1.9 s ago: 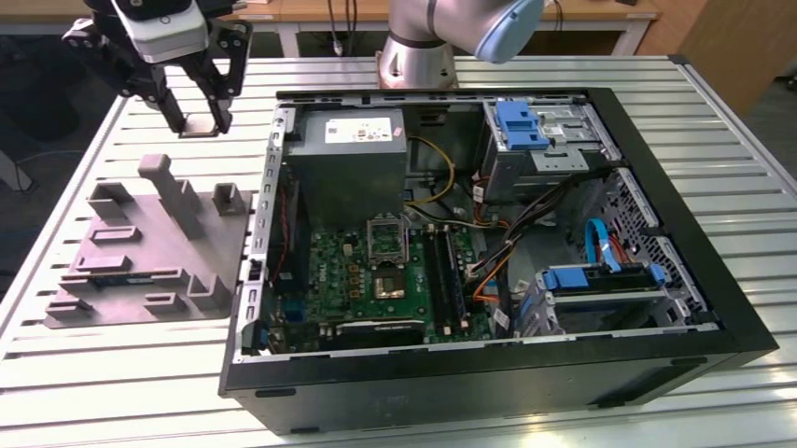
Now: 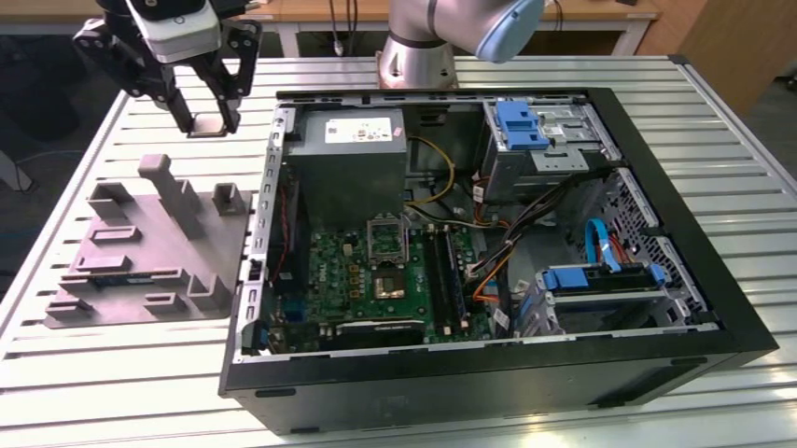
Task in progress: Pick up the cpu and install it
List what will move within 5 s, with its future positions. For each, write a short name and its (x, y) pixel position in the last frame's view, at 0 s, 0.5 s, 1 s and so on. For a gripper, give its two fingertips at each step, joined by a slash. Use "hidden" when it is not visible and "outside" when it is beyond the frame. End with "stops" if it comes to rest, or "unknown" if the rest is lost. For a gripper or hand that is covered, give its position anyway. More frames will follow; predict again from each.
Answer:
silver square CPU chip: (208, 126) (210, 126) (213, 126) (216, 126) (222, 125) (229, 124) (234, 124) (239, 124) (243, 124) (247, 124) (251, 124)
gripper: (234, 133)/(195, 134) (236, 133)/(197, 134) (238, 133)/(199, 134) (242, 133)/(203, 134) (249, 132)/(210, 134) (255, 132)/(216, 133) (260, 132)/(221, 133) (264, 132)/(225, 133) (268, 132)/(230, 133) (272, 132)/(234, 133) (276, 132)/(238, 133)

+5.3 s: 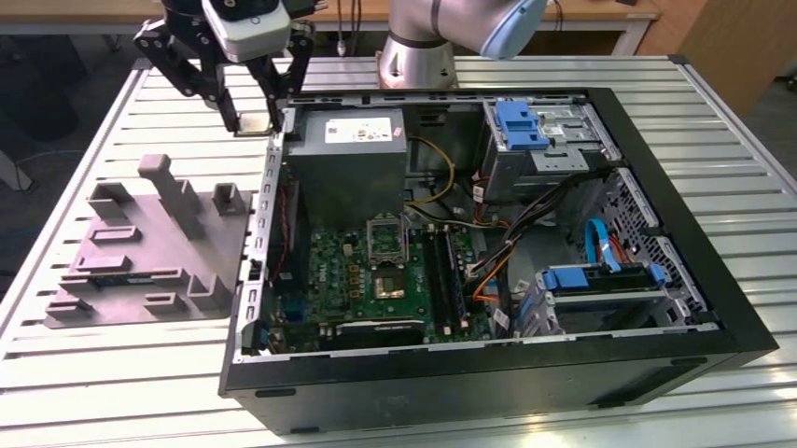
silver square CPU chip: (254, 124) (258, 124) (262, 124) (265, 123) (269, 123) (272, 123) (276, 123) (279, 123) (282, 123) (286, 123) (290, 123)
gripper: (279, 132)/(240, 133) (283, 131)/(244, 132) (287, 131)/(248, 132) (290, 131)/(251, 132) (293, 131)/(255, 132) (296, 131)/(258, 132) (300, 131)/(261, 132) (303, 131)/(265, 132) (306, 130)/(268, 132) (310, 130)/(272, 131) (313, 130)/(275, 131)

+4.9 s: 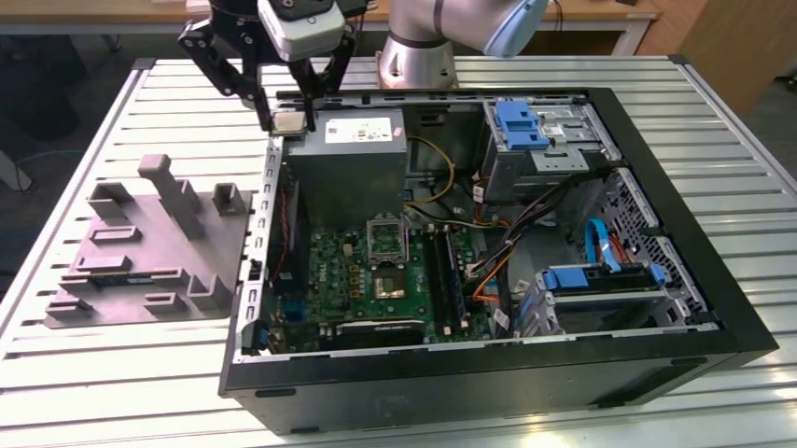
silver square CPU chip: (289, 123) (294, 123) (299, 123) (304, 123) (308, 123) (313, 122) (318, 122) (326, 122) (338, 122) (357, 123) (379, 125)
gripper: (313, 130)/(274, 131) (316, 130)/(278, 131) (321, 130)/(283, 131) (327, 130)/(289, 131) (332, 130)/(294, 131) (336, 130)/(298, 131) (342, 130)/(304, 131) (348, 130)/(311, 131) (362, 131)/(324, 132) (380, 131)/(343, 132) (401, 133)/(364, 134)

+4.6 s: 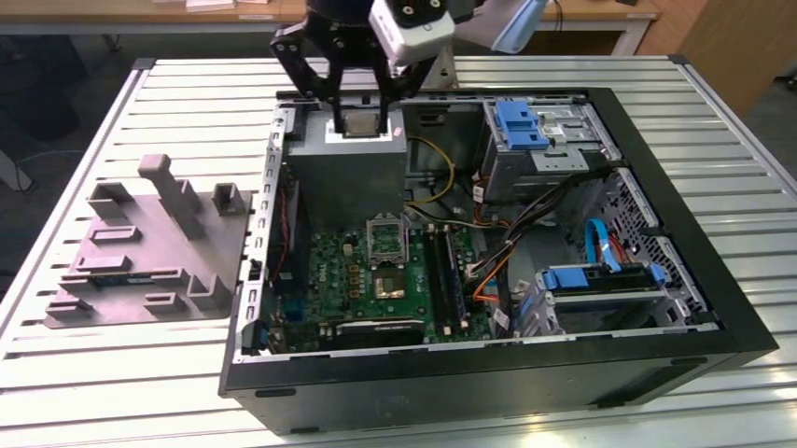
silver square CPU chip: (361, 123) (383, 126) (398, 127) (401, 128) (405, 128) (409, 129) (412, 130) (412, 134) stops
gripper: (384, 131)/(346, 133) (405, 133)/(369, 134) (427, 134)/(391, 135) (432, 134)/(395, 135) (432, 134)/(396, 135) (432, 134)/(396, 135) (433, 136)/(397, 137) (433, 140)/(397, 141) stops

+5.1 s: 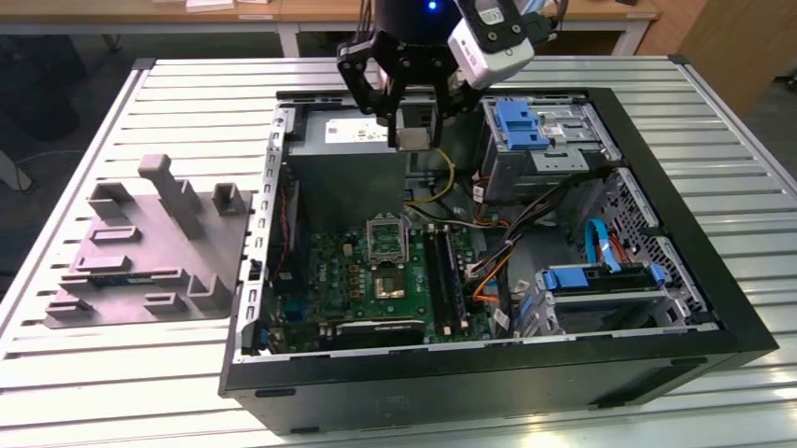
silver square CPU chip: (413, 139) (413, 141) (413, 144) (413, 147) (413, 150) (413, 153) (413, 155) (413, 158) (413, 160) stops
gripper: (434, 145)/(397, 146) (434, 147)/(397, 148) (434, 149)/(397, 151) (434, 153)/(398, 154) (434, 156)/(398, 157) (434, 158)/(398, 159) (434, 162)/(398, 163) (434, 164)/(398, 165) (434, 166)/(398, 167) stops

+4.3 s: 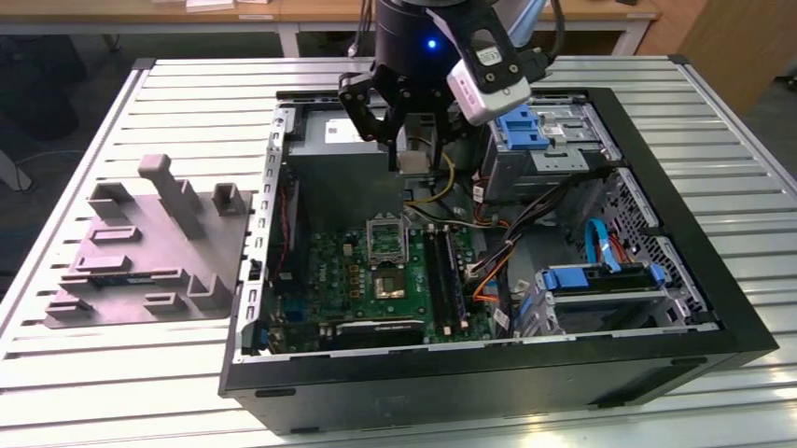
silver square CPU chip: (413, 162) (413, 164) (413, 166) (413, 168) (412, 170) (412, 172) (412, 174) (412, 176) stops
gripper: (434, 168)/(398, 169) (433, 171)/(398, 172) (433, 171)/(397, 172) (433, 172)/(398, 173) (433, 175)/(397, 176) (432, 177)/(397, 179) (432, 179)/(397, 180) (432, 181)/(397, 182) stops

